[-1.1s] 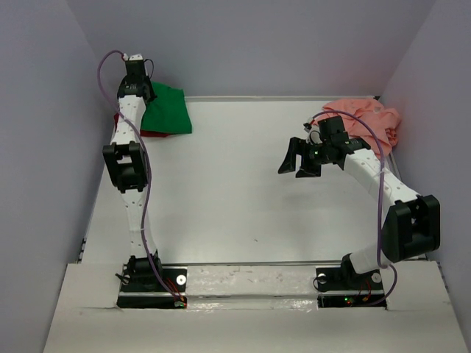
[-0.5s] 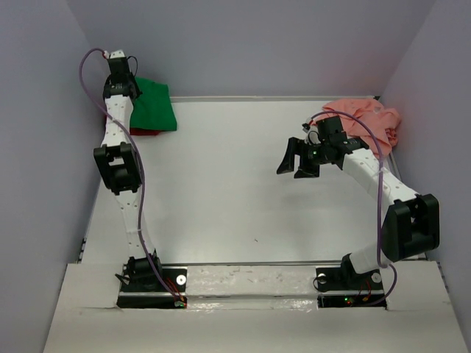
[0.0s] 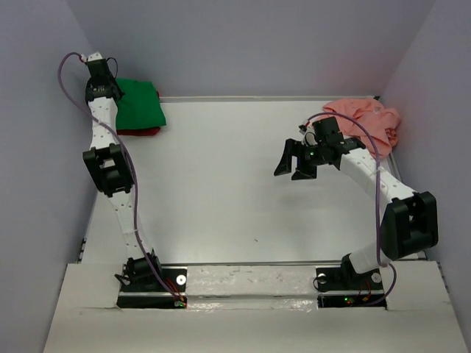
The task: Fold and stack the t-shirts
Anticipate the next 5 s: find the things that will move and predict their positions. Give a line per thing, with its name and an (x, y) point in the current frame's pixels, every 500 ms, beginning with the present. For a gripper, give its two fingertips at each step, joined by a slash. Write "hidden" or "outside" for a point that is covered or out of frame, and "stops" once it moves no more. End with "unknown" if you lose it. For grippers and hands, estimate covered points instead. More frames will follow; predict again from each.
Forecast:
green folded t-shirt: (138, 105) (128, 105) (122, 114) (122, 114) (122, 114) (122, 114) (122, 114) (122, 114) (122, 114) (124, 113) (134, 113)
dark red folded t-shirt: (144, 116) (144, 116) (144, 116) (144, 116) (144, 116) (144, 116) (144, 116) (144, 116) (144, 116) (146, 116) (156, 113)
robot's left gripper: (112, 96)/(113, 95) (109, 93)/(111, 92) (107, 103)/(126, 93) (111, 88)/(131, 79) (132, 96)/(143, 92) (129, 106)/(141, 101) (137, 110)/(149, 107) (138, 114)/(150, 111) (143, 114)/(146, 113) (146, 113)/(146, 113) (159, 108)/(159, 108)
robot's right gripper: (275, 174)/(291, 178) (273, 175)/(289, 179) (272, 175)/(288, 180) (270, 175)/(286, 179) (270, 172)/(286, 177) (269, 167)/(286, 171) (267, 165)/(284, 169) (264, 166)/(282, 170) (263, 165)/(281, 170) stops

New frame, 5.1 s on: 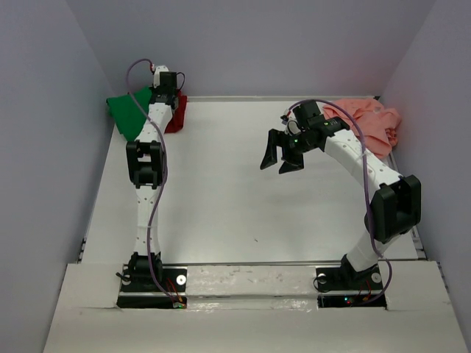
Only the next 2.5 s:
robot's left gripper: (158, 105)/(158, 105) (152, 104)/(171, 101) (149, 103)/(170, 98) (156, 114)/(179, 108) (145, 142)/(169, 133) (143, 146)/(167, 134)
robot's right gripper: (261, 168)/(278, 172) (261, 168)/(278, 172) (260, 166)/(277, 170) (260, 161)/(278, 164) (258, 156)/(276, 158) (258, 154)/(276, 155)

